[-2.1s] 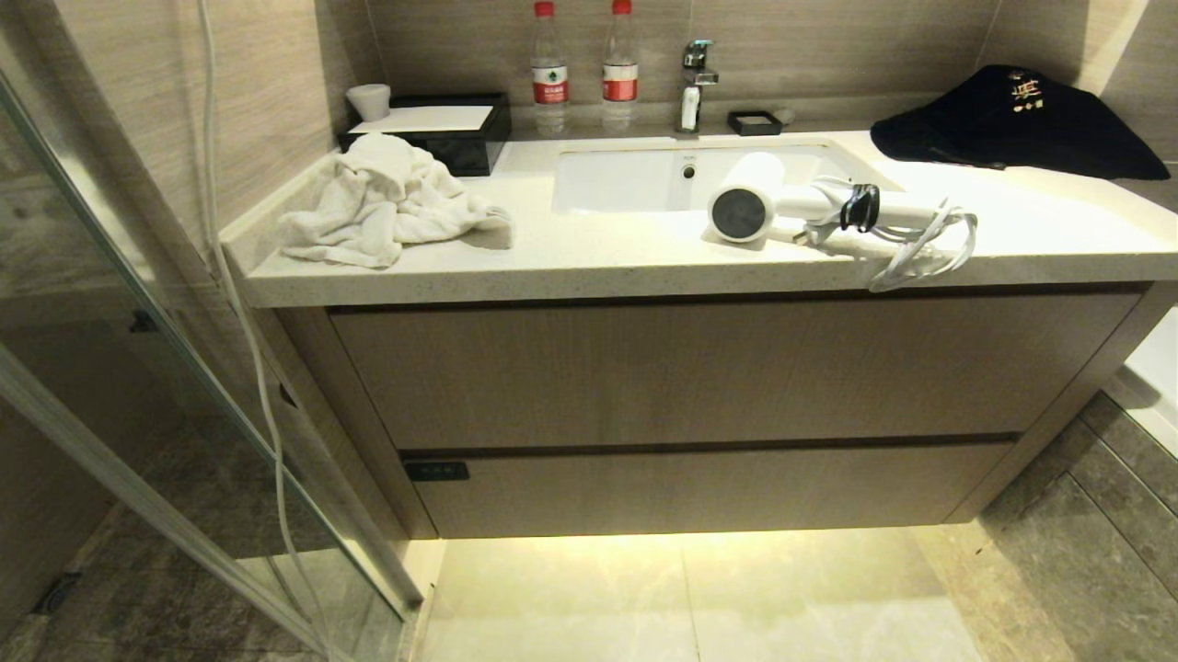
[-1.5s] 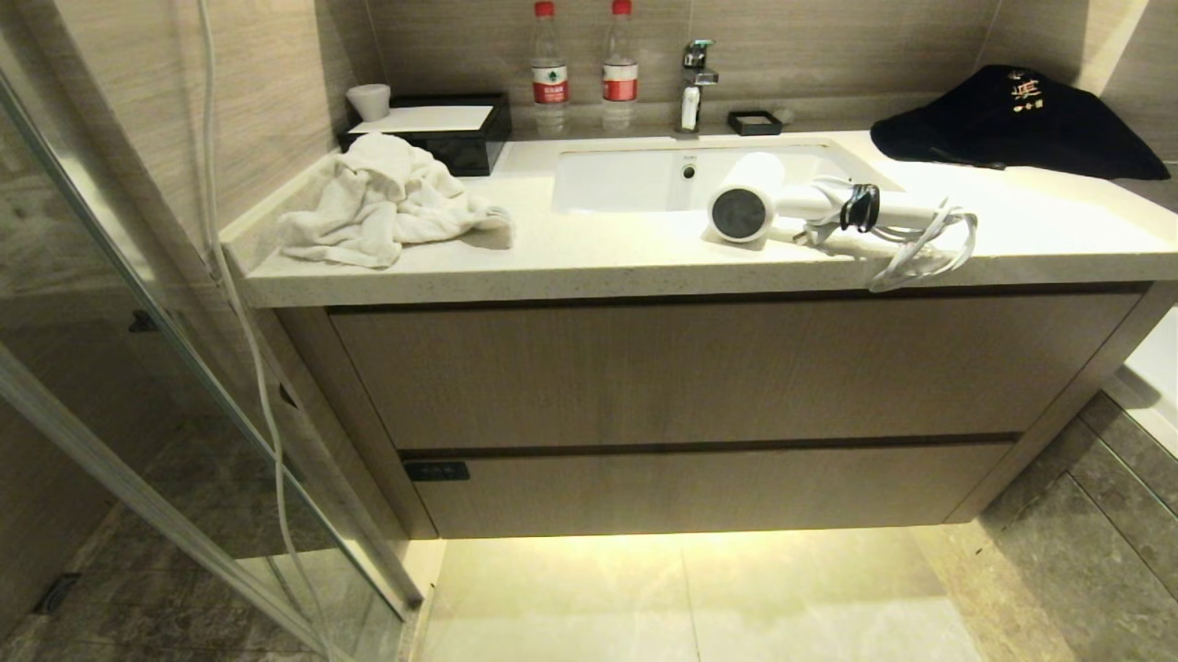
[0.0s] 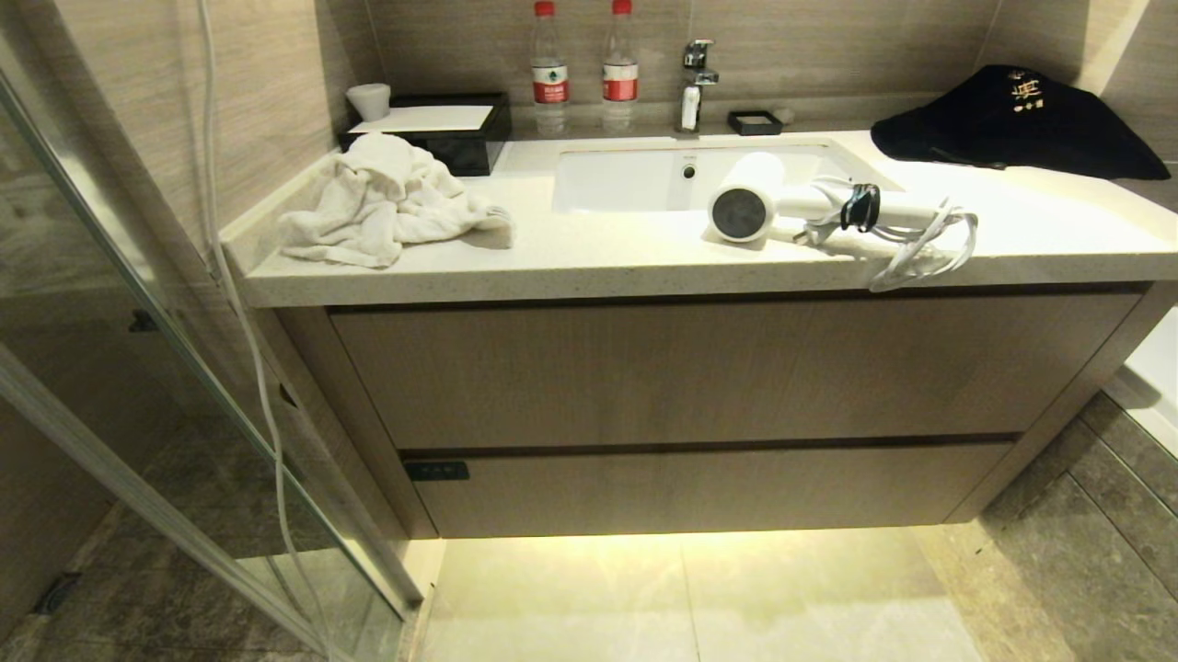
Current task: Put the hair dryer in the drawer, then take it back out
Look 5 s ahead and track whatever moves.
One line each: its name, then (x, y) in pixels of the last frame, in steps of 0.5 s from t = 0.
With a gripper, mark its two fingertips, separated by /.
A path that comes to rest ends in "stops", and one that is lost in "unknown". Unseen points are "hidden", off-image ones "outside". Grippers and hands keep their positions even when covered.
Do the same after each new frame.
robot's right gripper: outside (1018, 473)/(1020, 472) (848, 528)/(861, 503) (829, 561)/(826, 492) (827, 543)/(816, 468) (807, 540)/(803, 466) (779, 540)/(782, 468) (766, 527)/(772, 457) (760, 518)/(767, 450) (746, 514)/(758, 447) (746, 518)/(755, 450)

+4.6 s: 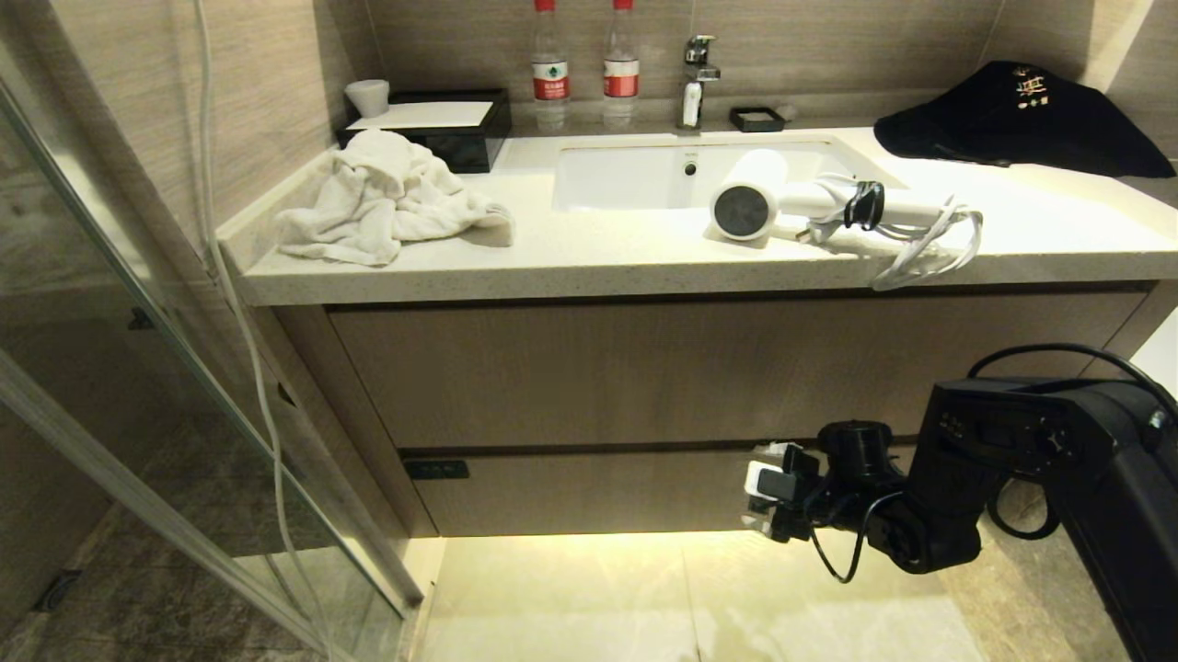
robot's right gripper: (746, 518)/(757, 450) (746, 517)/(755, 449) (748, 526)/(753, 456) (749, 531)/(754, 460) (756, 535)/(760, 464) (775, 531)/(778, 460) (775, 540)/(775, 469) (779, 543)/(782, 470) (792, 546)/(805, 472) (819, 540)/(843, 466) (889, 538)/(952, 475)

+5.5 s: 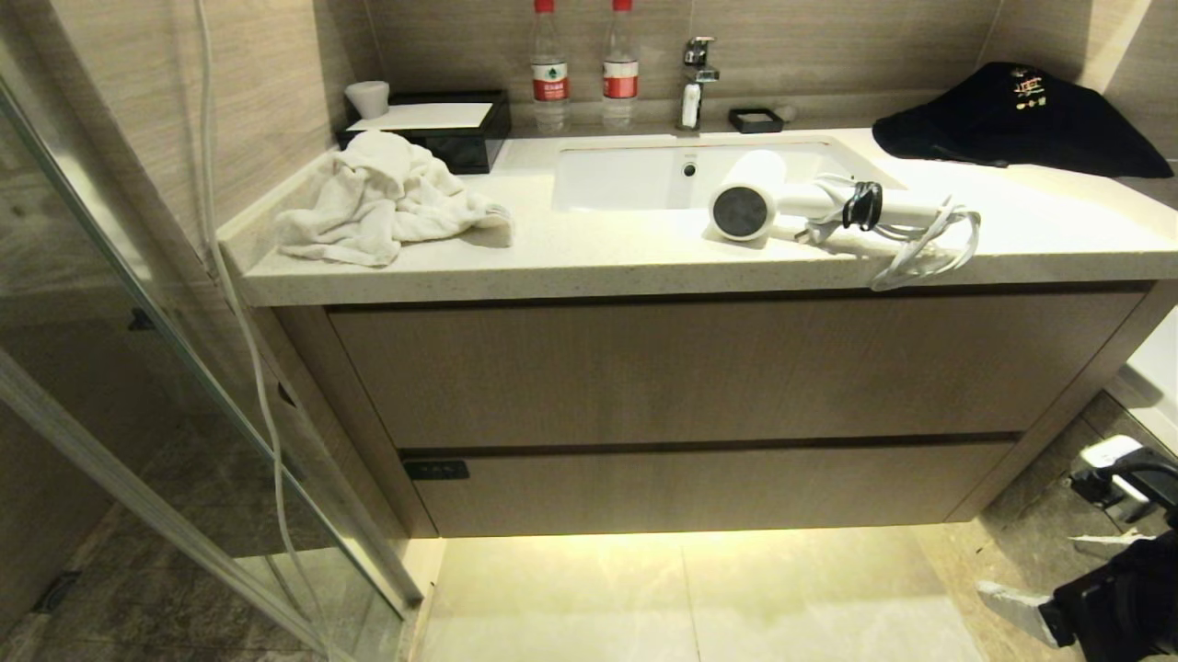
wooden drawer with dark label: (705, 491) (705, 491) (705, 491) (705, 491) (705, 491) (705, 491) (705, 491) (707, 474) (710, 455) (712, 435) (712, 434)
robot's right gripper: (968, 580)/(1060, 530) (1056, 575)/(1093, 557) (1172, 602)/(1176, 601) (1157, 660)/(1160, 659) outside outside stops

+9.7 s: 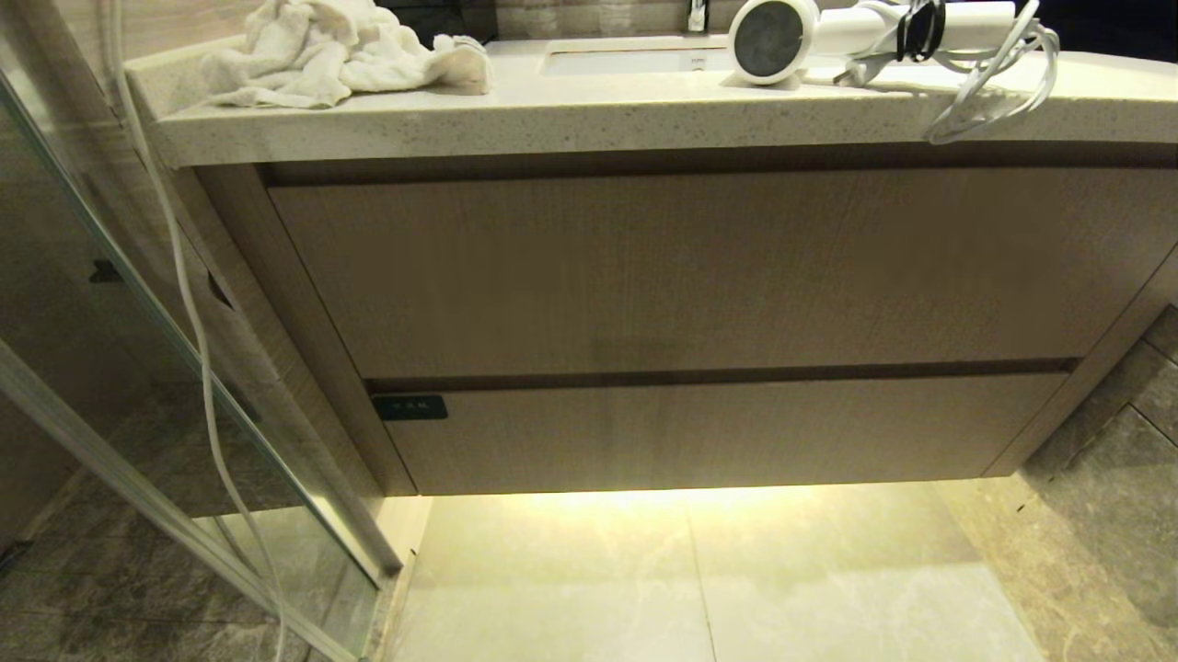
wooden drawer with dark label: (712, 434) (713, 437) (720, 478) (722, 472) stops
robot's right gripper: outside outside outside outside outside outside outside (1051, 524)/(1053, 522) (844, 468)/(862, 449) (818, 502)/(825, 436) (806, 483)/(804, 407)

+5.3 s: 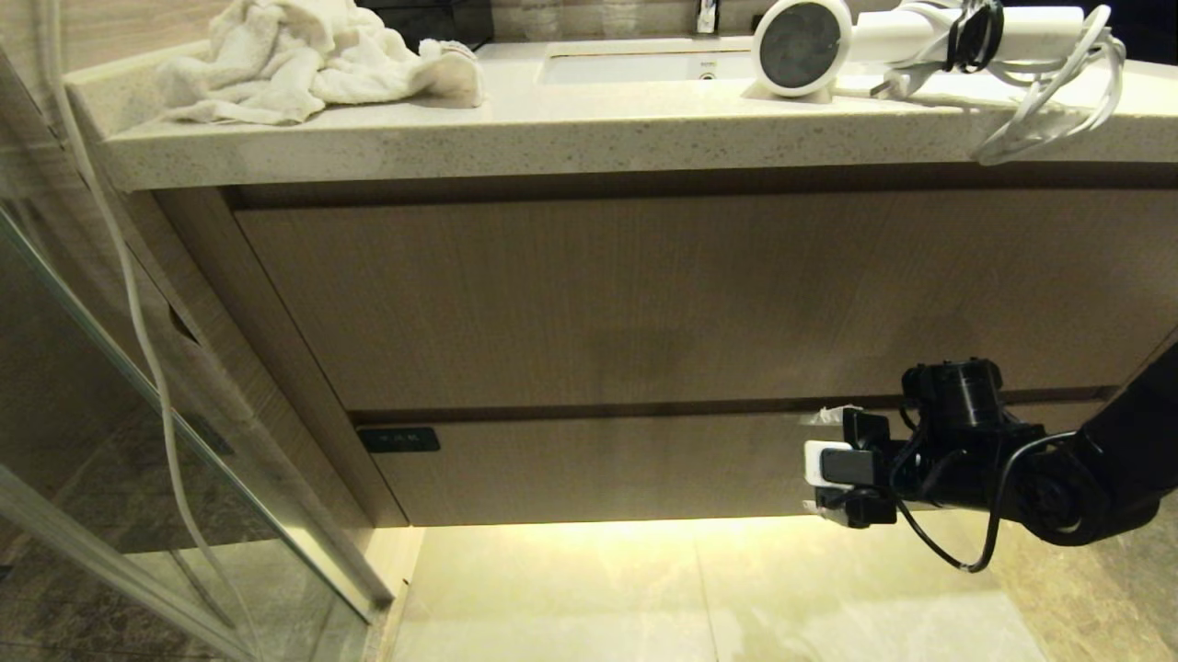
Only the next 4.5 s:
wooden drawer with dark label: (723, 467) (723, 467) (723, 467) (723, 467) (723, 467) (725, 471) (729, 491) (735, 512) (741, 524) (743, 528)
robot's right gripper: (805, 502)/(801, 422) (790, 490)/(789, 411) (783, 480)/(785, 402) (782, 480)/(784, 405) (789, 485)/(791, 410) (804, 505)/(802, 427) (820, 526)/(815, 445) (823, 525)/(820, 444) (855, 561)/(843, 470) (898, 578)/(889, 480)

